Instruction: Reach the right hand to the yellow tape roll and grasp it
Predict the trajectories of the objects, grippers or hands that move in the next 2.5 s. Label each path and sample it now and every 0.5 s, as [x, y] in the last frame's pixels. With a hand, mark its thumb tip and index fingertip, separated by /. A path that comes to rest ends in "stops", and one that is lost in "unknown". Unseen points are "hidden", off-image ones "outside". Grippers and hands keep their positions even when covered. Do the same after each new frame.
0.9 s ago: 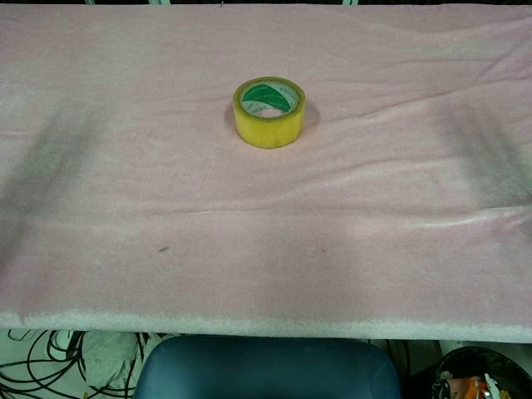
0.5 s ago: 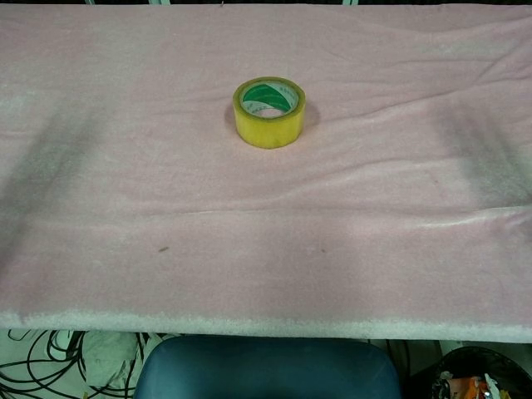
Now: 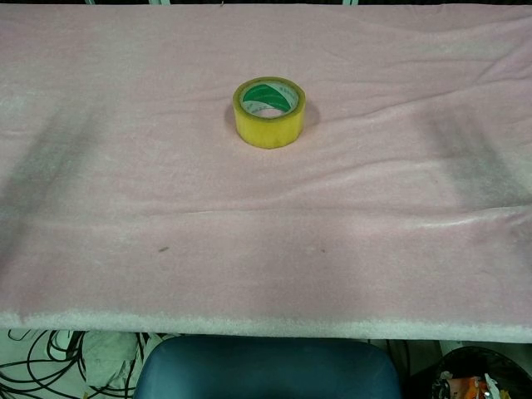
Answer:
yellow tape roll: [269, 113] [269, 113] [269, 113] [269, 113] [244, 86] [277, 27]
five-fingered robot hand: outside [457, 118]/[473, 22] [311, 125]/[268, 23] [278, 145]/[234, 70] [244, 122]/[214, 55] [273, 72]/[244, 0]

